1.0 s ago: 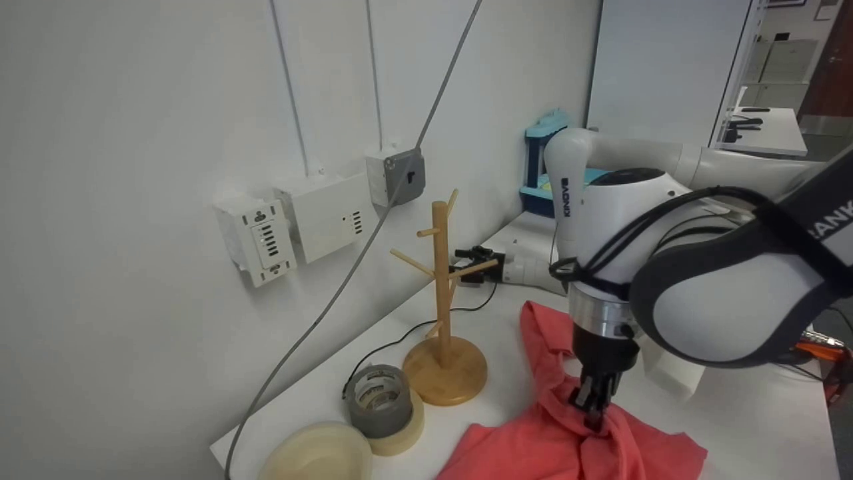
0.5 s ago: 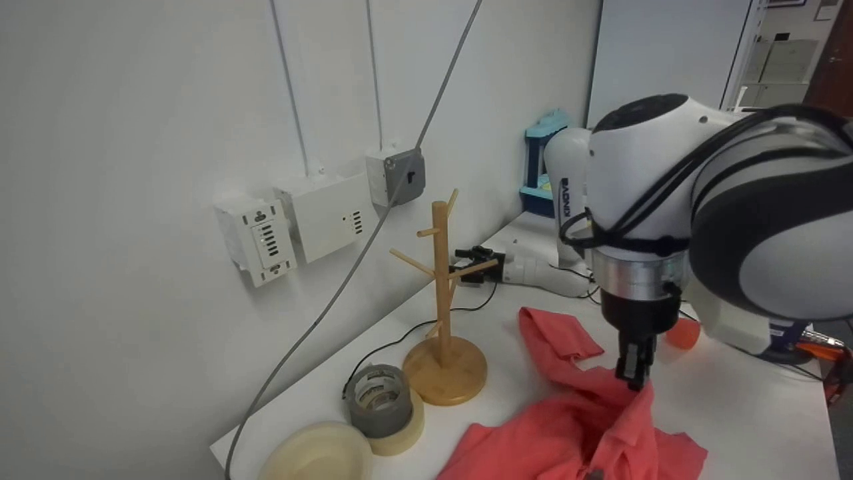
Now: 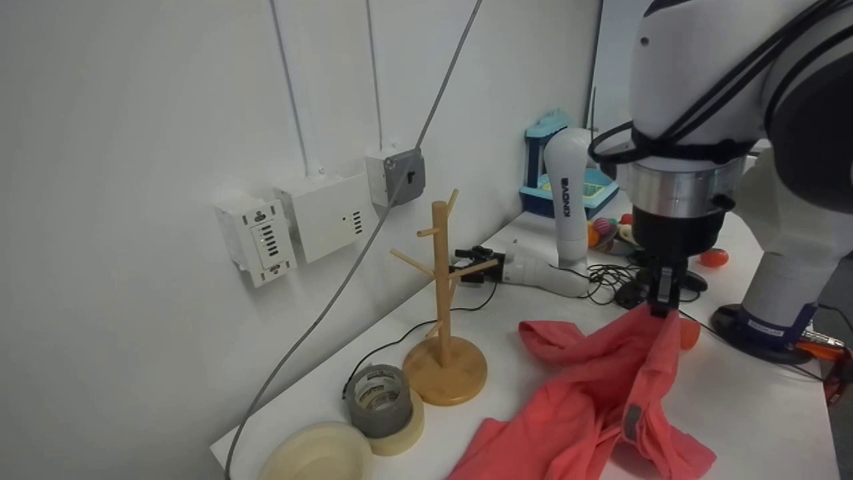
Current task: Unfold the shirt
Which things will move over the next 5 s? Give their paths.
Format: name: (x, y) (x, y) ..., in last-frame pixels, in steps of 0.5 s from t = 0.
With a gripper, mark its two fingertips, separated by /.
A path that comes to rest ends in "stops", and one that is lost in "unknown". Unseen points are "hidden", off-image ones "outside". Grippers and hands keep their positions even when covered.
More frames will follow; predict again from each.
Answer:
red shirt: (592, 411) (630, 371) (669, 331) (646, 338) (629, 331) (632, 372) (632, 412) (629, 418) stops
gripper: (660, 309)/(660, 311) (685, 206)/(684, 208) (734, 113)/(734, 116) (696, 136)/(695, 138) (685, 112)/(683, 115) (679, 204)/(678, 206) (686, 297)/(685, 299) (681, 313)/(677, 318) (692, 299)/(672, 325) (715, 298)/(695, 338) (761, 316)/(746, 362)

